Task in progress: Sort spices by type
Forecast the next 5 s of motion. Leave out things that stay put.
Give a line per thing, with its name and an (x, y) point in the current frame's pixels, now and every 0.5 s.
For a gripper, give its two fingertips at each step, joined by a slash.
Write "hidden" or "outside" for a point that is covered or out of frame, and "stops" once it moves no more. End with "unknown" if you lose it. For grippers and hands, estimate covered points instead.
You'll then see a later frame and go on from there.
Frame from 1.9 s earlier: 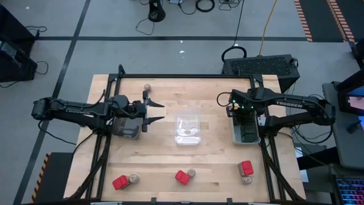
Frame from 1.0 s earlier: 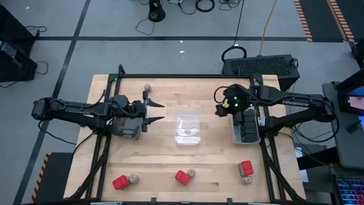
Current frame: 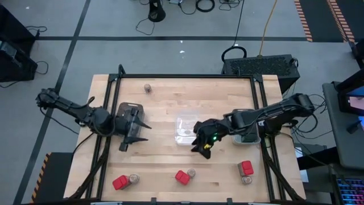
robot's right gripper: (191, 151)/(192, 146) (183, 166)/(184, 158) (182, 172)/(184, 165) (184, 175)/(186, 168) (201, 175)/(204, 168) (187, 179)/(191, 169) (183, 180)/(187, 169) (179, 181)/(184, 171) (177, 182)/(182, 172) stops

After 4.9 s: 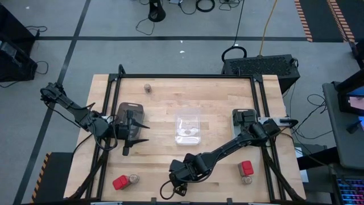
robot's right gripper: (177, 182)/(181, 172) (177, 181)/(180, 170) (178, 180)/(181, 171) (174, 180)/(177, 172) (178, 154)/(180, 147) (183, 129)/(184, 121) (181, 125)/(181, 117) (183, 136)/(183, 129) (182, 142)/(182, 135) stops

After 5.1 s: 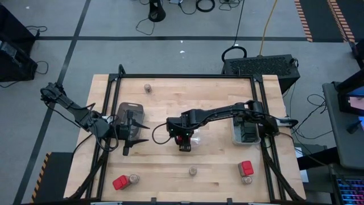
robot's left gripper: (150, 129)/(149, 140) (150, 129)/(149, 140) (150, 129)/(149, 140) (150, 129)/(149, 140) (163, 127)/(161, 138) (164, 123)/(163, 134) stops
robot's right gripper: (181, 144)/(182, 136) (180, 140)/(180, 132) (184, 135)/(185, 126) (197, 134)/(198, 125) (212, 147)/(216, 138) (241, 148)/(249, 143) (249, 149)/(258, 144) (242, 154)/(252, 150) (238, 158)/(251, 153) (236, 164)/(249, 159) (240, 170)/(254, 165)

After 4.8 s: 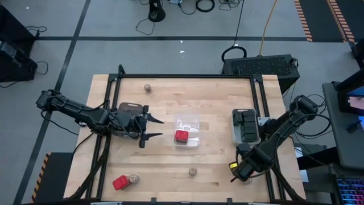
red-capped spice jar: hidden hidden hidden (245, 168) hidden (226, 148) (214, 135) (199, 125) (190, 123) (189, 125) (189, 127)
robot's right gripper: (239, 169)/(253, 164) (239, 171)/(252, 166) (240, 170)/(251, 166) (243, 170)/(250, 167) (239, 166)/(246, 163) (230, 154)/(237, 150) (216, 135)/(221, 129) (202, 121)/(204, 114) (192, 123)/(194, 116) (188, 125)/(189, 118) (186, 129)/(187, 121)

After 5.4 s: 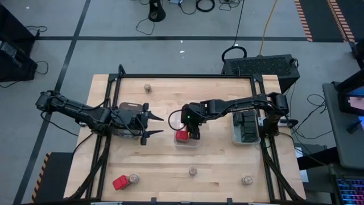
robot's left gripper: (164, 120)/(164, 131) (164, 120)/(164, 131) (164, 120)/(163, 131) (164, 120)/(163, 130) (164, 120)/(163, 130) (164, 120)/(163, 130) (164, 120)/(163, 130) (164, 120)/(163, 130) (156, 140)/(154, 150) (138, 159)/(138, 169) (122, 175)/(126, 184)
robot's right gripper: (187, 130)/(187, 121) (185, 129)/(186, 120) (195, 125)/(195, 122) (202, 123)/(202, 123) (197, 124)/(197, 124) (192, 126)/(192, 126) (190, 127)/(190, 127) (192, 126)/(192, 126) (194, 147)/(194, 147) (191, 149)/(191, 149) (182, 151)/(181, 148)

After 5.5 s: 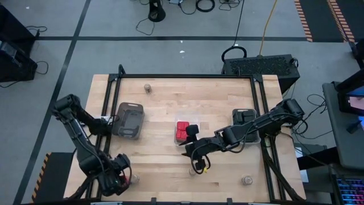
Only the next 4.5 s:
robot's left gripper: (118, 174)/(123, 182) (112, 174)/(117, 183) (115, 173)/(119, 182) (115, 173)/(119, 182) (118, 170)/(123, 179) (119, 172)/(124, 181) (123, 174)/(127, 183) (124, 173)/(128, 182) (134, 166)/(136, 175) (144, 156)/(147, 166)

